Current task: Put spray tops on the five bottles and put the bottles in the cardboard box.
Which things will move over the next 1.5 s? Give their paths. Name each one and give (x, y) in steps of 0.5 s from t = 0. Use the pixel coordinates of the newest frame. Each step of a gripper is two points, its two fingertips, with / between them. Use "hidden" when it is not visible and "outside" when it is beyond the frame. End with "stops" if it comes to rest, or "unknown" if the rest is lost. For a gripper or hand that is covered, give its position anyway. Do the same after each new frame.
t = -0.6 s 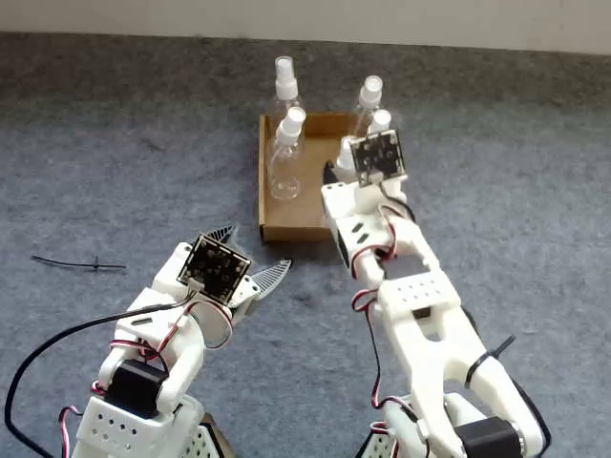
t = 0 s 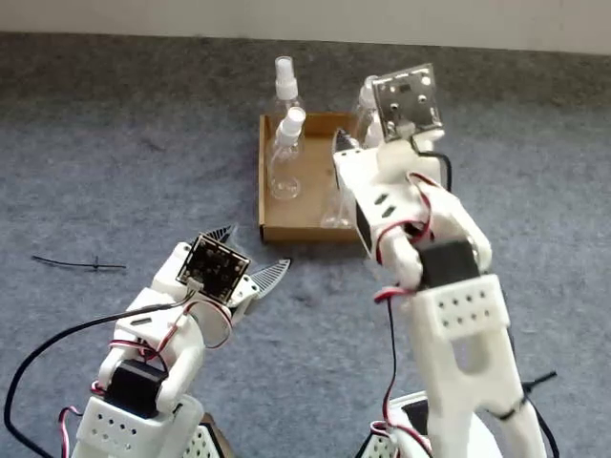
left gripper: (236, 226)/(290, 260) (118, 226)/(192, 225) (115, 268)/(136, 269) (125, 302)/(138, 304)
right gripper: (339, 129)/(388, 124) (355, 238)/(370, 234) (369, 284)/(380, 283) (373, 312)/(383, 311)

